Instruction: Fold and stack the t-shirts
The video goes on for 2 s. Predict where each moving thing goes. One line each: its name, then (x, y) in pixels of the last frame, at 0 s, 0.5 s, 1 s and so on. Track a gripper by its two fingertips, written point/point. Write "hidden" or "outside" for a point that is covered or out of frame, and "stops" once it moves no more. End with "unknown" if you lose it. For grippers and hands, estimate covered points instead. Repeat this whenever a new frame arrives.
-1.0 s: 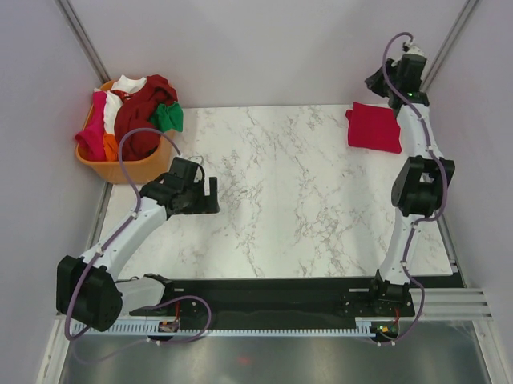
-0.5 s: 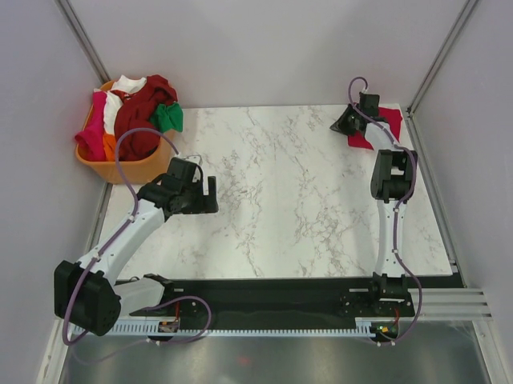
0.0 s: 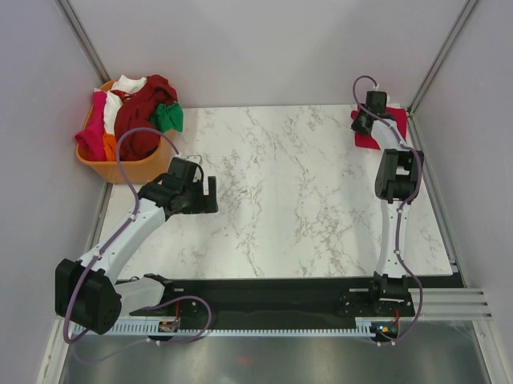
folded red t-shirt: (380, 128) (400, 129) stops
robot's left gripper: (191, 209)/(217, 208) (191, 209)/(217, 208) (189, 204)/(215, 203) (167, 140)/(197, 135) (134, 135)/(164, 124)
robot's right gripper: (356, 129)/(358, 130) (364, 129)/(377, 134) (288, 135)/(309, 135) (274, 204)/(295, 199) (274, 206)/(296, 201)

